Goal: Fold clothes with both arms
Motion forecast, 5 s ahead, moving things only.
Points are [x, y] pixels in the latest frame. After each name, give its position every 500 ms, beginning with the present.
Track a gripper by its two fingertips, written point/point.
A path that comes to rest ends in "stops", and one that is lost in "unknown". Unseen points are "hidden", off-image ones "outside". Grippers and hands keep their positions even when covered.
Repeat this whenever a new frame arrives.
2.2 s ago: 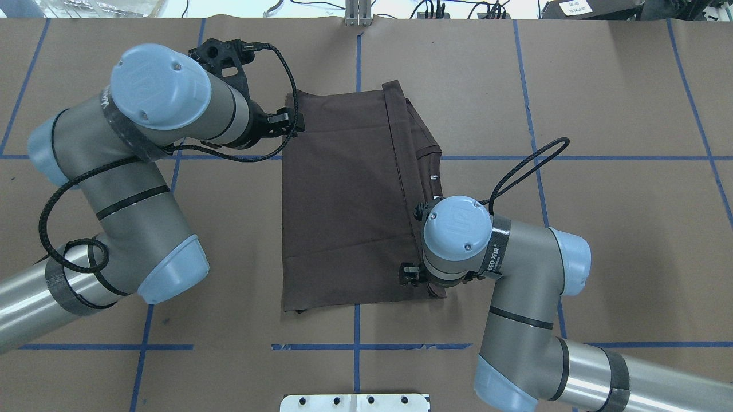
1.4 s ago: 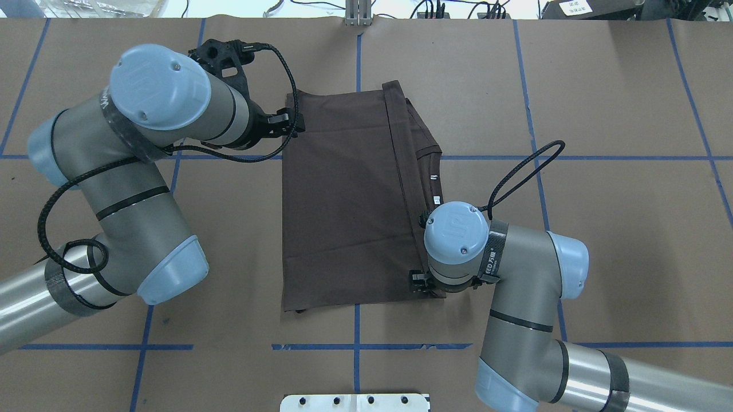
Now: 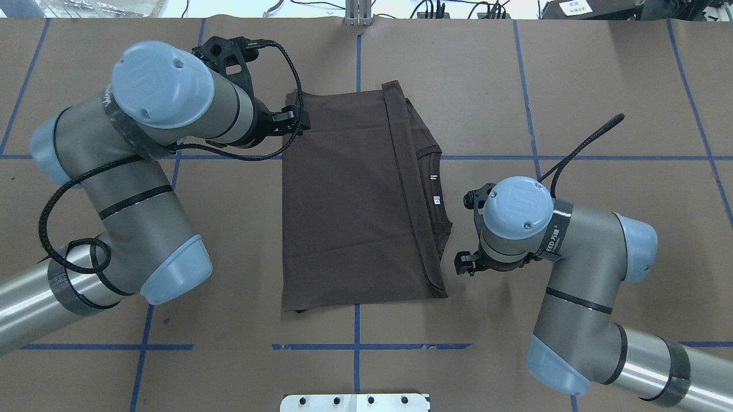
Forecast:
dark brown T-shirt: [359, 198] [359, 198] [359, 198] [359, 198] [359, 198] [361, 198] [368, 197] [378, 196] stops
robot's right gripper: [471, 272]/[515, 264] [430, 254]/[474, 245] [416, 267]/[458, 258] [420, 276]/[462, 266] [426, 278]/[468, 269] [432, 276]/[474, 267] [446, 269]/[488, 261] [460, 257]/[502, 250] [468, 241]/[511, 233] [493, 225]/[534, 214] [473, 194]/[515, 184]

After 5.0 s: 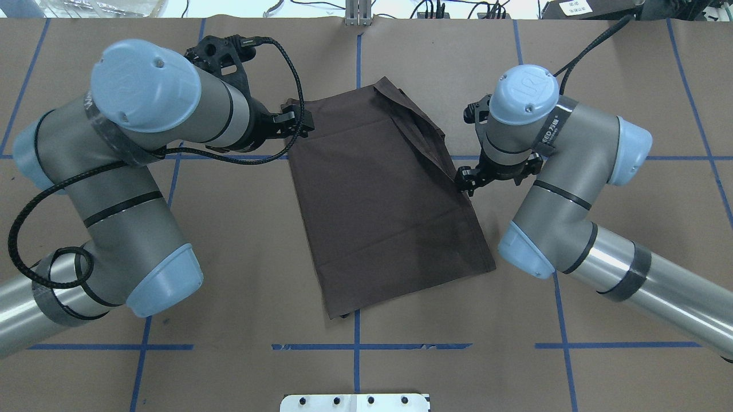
robot's right gripper: [470, 193]/[513, 182] [424, 165]/[463, 156] [418, 161]/[456, 152] [426, 160]/[463, 150] [449, 138]/[486, 129] [448, 106]/[487, 97] [397, 110]/[434, 100] [380, 120]/[415, 108] [397, 112]/[433, 100] [432, 94]/[468, 81] [437, 81]/[473, 68]

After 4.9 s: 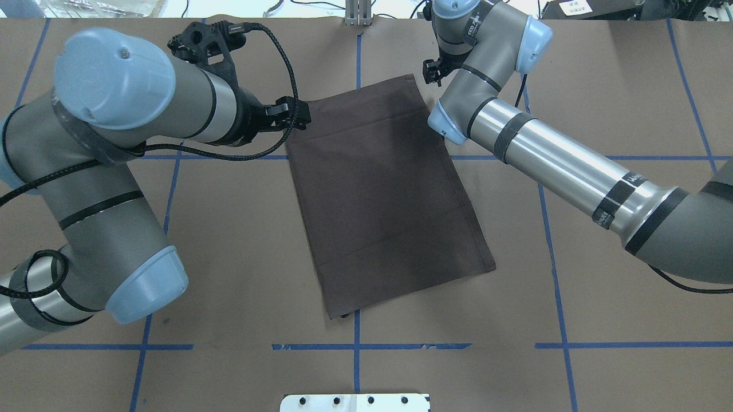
robot's left gripper: [252, 135]/[302, 123] [260, 175]/[309, 161] [295, 270]/[338, 249] [312, 305]/[351, 283] [315, 306]/[353, 284] [320, 311]/[357, 290] [324, 318]/[359, 298] [328, 319]/[357, 302] [342, 313]/[345, 311] [333, 304]/[334, 303] [312, 297]/[313, 297]
robot's right gripper: [440, 84]/[476, 71] [422, 83]/[460, 72] [438, 116]/[479, 109] [446, 126]/[488, 121] [445, 126]/[488, 121] [446, 127]/[488, 122] [446, 126]/[488, 122] [446, 126]/[489, 121] [447, 125]/[489, 121] [454, 132]/[497, 128] [433, 174]/[477, 184]

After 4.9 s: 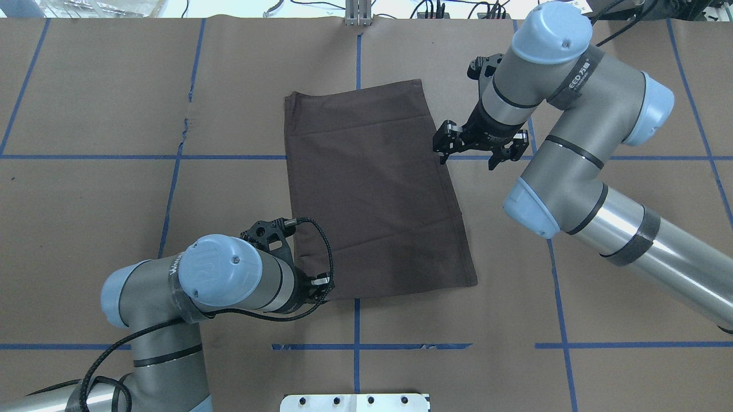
dark brown T-shirt: [372, 196] [365, 202] [363, 203] stops
robot's right gripper: [442, 163]/[486, 169] [408, 215]/[450, 236] [403, 257]/[437, 288] [410, 277]/[444, 309] [415, 284]/[448, 315] [413, 290]/[446, 320] [411, 291]/[444, 320] [413, 293]/[443, 319] [415, 293]/[438, 313] [418, 295]/[429, 305] [417, 293]/[418, 294]

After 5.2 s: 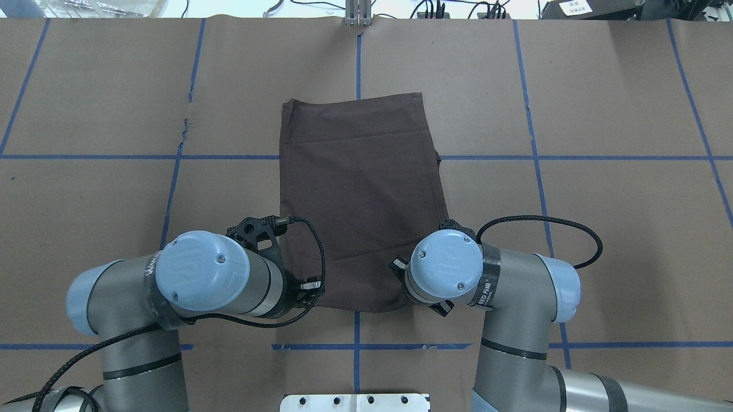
dark brown T-shirt: [362, 207] [351, 230] [342, 255] [341, 228] [337, 212] [334, 207] [332, 200] stops
robot's left gripper: [303, 301]/[304, 300] [291, 322]/[293, 321] [281, 368]/[283, 368] [270, 310]/[272, 310] [260, 231]/[262, 230] [258, 197]/[259, 196] [242, 135]/[255, 130] [192, 97]/[232, 86] [110, 71]/[155, 68] outside outside
robot's right gripper: [415, 291]/[416, 292] [407, 301]/[408, 302] [398, 336]/[399, 337] [390, 261]/[391, 262] [373, 176]/[373, 177] [363, 157]/[364, 158] [364, 121]/[375, 134] [388, 76]/[416, 103] [504, 38]/[543, 56] [691, 77]/outside outside

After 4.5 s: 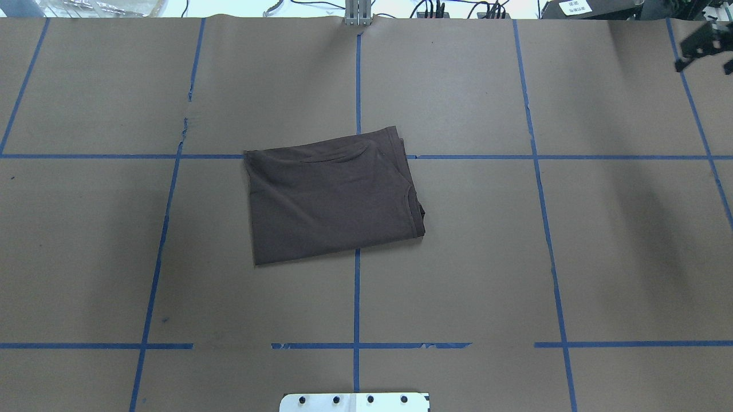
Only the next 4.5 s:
robot's right gripper: [677, 70]/[722, 72] outside outside outside outside outside outside outside outside outside

